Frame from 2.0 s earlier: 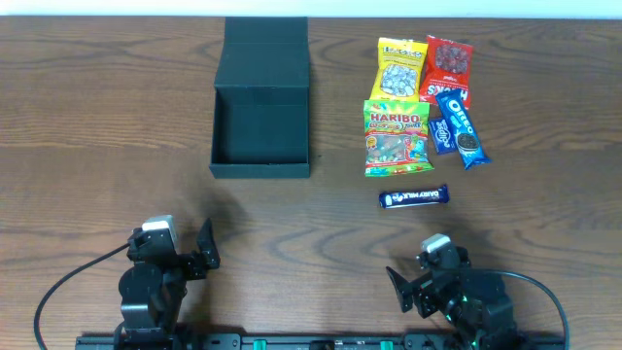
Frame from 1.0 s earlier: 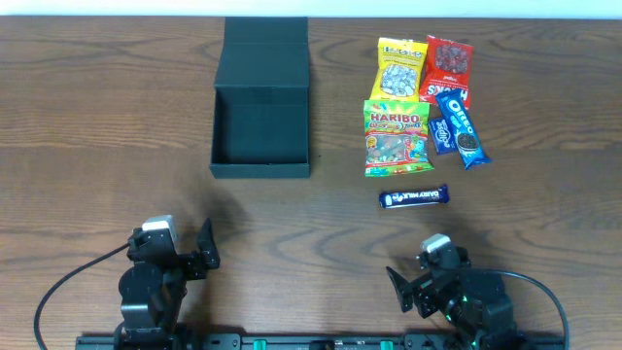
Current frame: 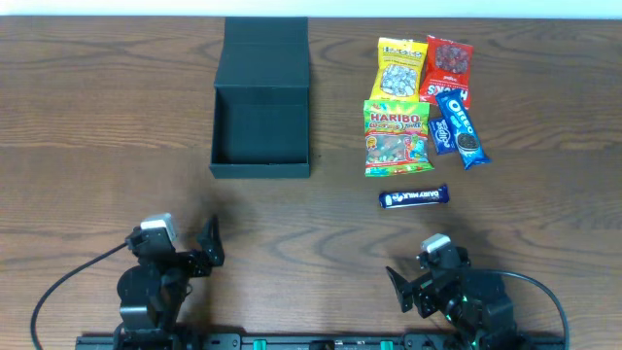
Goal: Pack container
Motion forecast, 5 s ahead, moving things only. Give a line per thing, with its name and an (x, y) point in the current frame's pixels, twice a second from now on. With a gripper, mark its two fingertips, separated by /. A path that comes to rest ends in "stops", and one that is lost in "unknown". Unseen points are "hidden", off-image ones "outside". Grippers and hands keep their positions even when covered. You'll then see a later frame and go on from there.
dark green box with open lid: (261, 99) (261, 99) (261, 99) (261, 99) (266, 102) (289, 113) (310, 107) (315, 106) stops
left gripper: (214, 216)/(169, 216) (223, 190)/(180, 185) (210, 124)/(184, 119) (214, 110)/(200, 109) (221, 118)/(212, 116) (239, 123)/(231, 119) (270, 126)/(260, 124) (280, 124)/(266, 123) (284, 122)/(268, 121) (285, 126)/(268, 126) (285, 127)/(267, 127)
right gripper: (387, 267)/(424, 251) (387, 267)/(424, 251) (387, 267)/(424, 251) (387, 267)/(424, 251) (387, 267)/(424, 251) (387, 267)/(424, 251) (387, 267)/(424, 251) (388, 266)/(424, 250) (389, 265)/(425, 249) (375, 254)/(413, 230) (387, 215)/(425, 198)

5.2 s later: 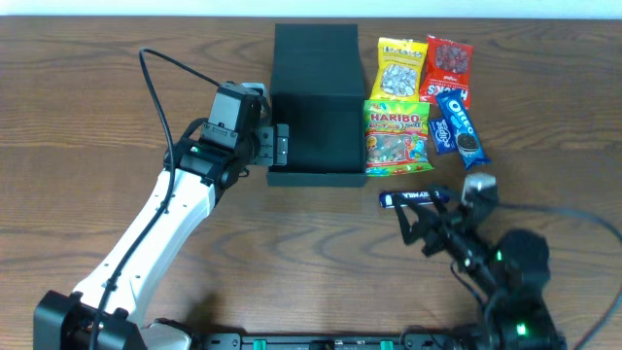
green Haribo bag: (398, 138) (398, 138) (397, 136) (397, 135) (403, 123) (405, 119) (402, 125) (400, 118) (404, 104) (319, 104) (312, 122)
left gripper: (285, 127)/(267, 127) (285, 127)/(267, 127) (285, 127)/(267, 127) (284, 127)/(267, 127) (284, 127)/(266, 127) (281, 124)/(263, 124) (277, 122)/(259, 122) (275, 120)/(256, 120) (264, 113)/(241, 111) (239, 106)/(199, 106) (240, 110)/(200, 110)
right gripper: (396, 197)/(433, 185) (394, 146)/(432, 142) (398, 130)/(430, 129) (396, 130)/(419, 129) (401, 109)/(418, 108) (394, 99)/(418, 98) (382, 107)/(414, 105) (387, 111)/(405, 110) (391, 94)/(406, 93) (306, 99)/(319, 95) (337, 83)/(363, 80)

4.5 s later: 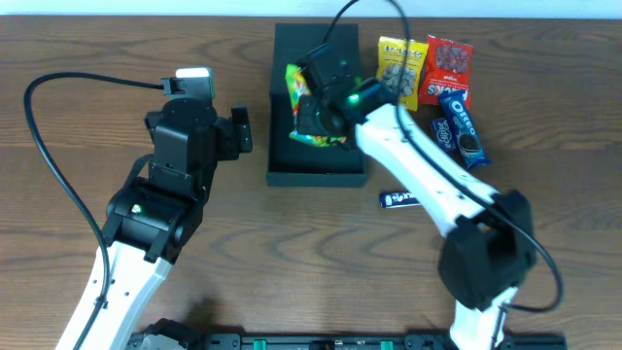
green Haribo bag: (317, 107) (312, 123) (307, 140) stops
blue Oreo pack: (463, 129) (463, 129) (463, 129) (463, 129) (463, 130) (463, 133) (458, 125) (375, 128) (351, 136) (346, 140) (346, 140)
right gripper: (304, 101)/(317, 97) (339, 81)/(367, 78) (375, 62)/(416, 60) (421, 81)/(453, 82) (442, 99)/(467, 100) (440, 106)/(462, 106) (446, 93)/(460, 93) (364, 89)/(380, 87) (341, 88)/(366, 86) (348, 74)/(382, 74) (380, 54)/(414, 58)

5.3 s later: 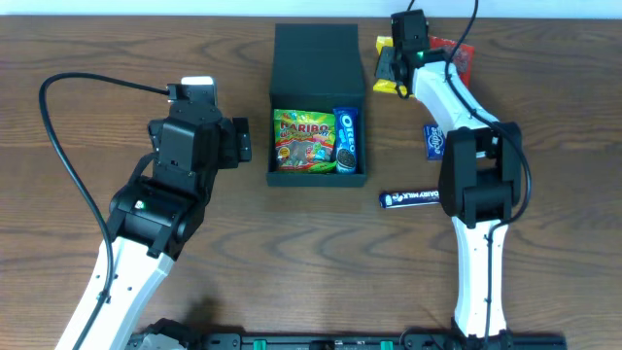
yellow candy bag: (399, 67) (376, 84) (341, 103) (317, 125) (296, 144) stops
red Hacks bag: (447, 71) (447, 71) (447, 71) (447, 71) (447, 71) (447, 71) (447, 71) (445, 69) (447, 57) (425, 44) (346, 94)
left gripper: (241, 118)/(201, 118) (241, 111)/(200, 111) (234, 111)/(190, 111) (222, 118)/(172, 118) (212, 123)/(156, 123) (218, 120)/(165, 120) (234, 112)/(190, 110) (240, 104)/(198, 102) (241, 102)/(198, 100) (240, 100)/(197, 98) (236, 97)/(192, 95)
right gripper: (380, 66)/(408, 68) (360, 77)/(376, 77) (322, 95)/(341, 94) (293, 117)/(318, 118) (282, 124)/(314, 126) (381, 48)/(421, 48) (407, 59)/(442, 61) (421, 73)/(445, 75) (426, 64)/(444, 66) (405, 55)/(420, 55) (334, 90)/(348, 88)

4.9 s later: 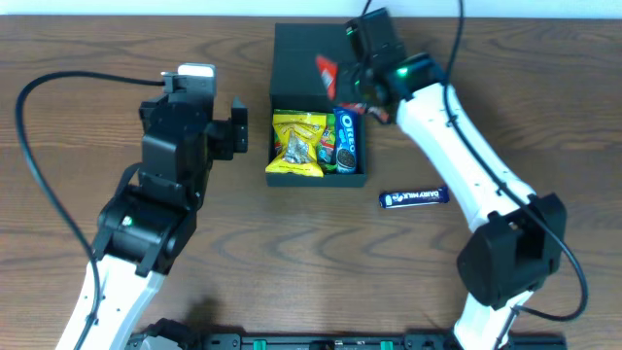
red Hacks bag: (353, 88) (301, 126) (300, 140) (306, 125) (306, 132) stops
left gripper: (238, 97)/(194, 95) (223, 96)/(173, 95) (223, 100)/(173, 99) (223, 100)/(173, 99) (223, 100)/(173, 99) (223, 100)/(173, 99) (220, 98)/(169, 97) stops
right gripper: (341, 86)/(356, 83) (286, 122)/(300, 120) (274, 140)/(292, 138) (287, 125)/(303, 122) (287, 141)/(304, 136) (279, 149)/(299, 144) (271, 156)/(296, 146) (265, 163)/(292, 152) (297, 128)/(326, 118) (388, 105)/(421, 101) (422, 128)/(456, 127)

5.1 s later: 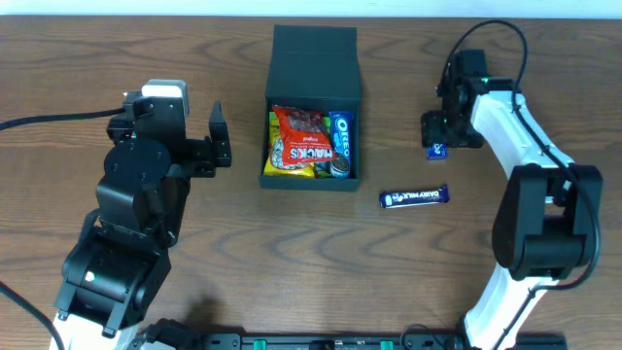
small blue Eclipse pack: (435, 141) (435, 141) (425, 138) (404, 133) (343, 137) (340, 145) stops
Dairy Milk chocolate bar: (414, 197) (414, 197) (414, 197) (414, 197) (414, 197) (414, 197) (414, 197) (412, 195) (404, 172) (381, 120) (322, 96)
right gripper: (426, 134)/(459, 134) (422, 134)/(450, 133) (413, 128)/(436, 127) (395, 120)/(416, 120) (333, 122)/(354, 120) (363, 121)/(395, 121) (400, 175)/(443, 185) (397, 182)/(425, 197) (400, 156)/(414, 161) (374, 103)/(389, 105) (311, 97)/(326, 89)

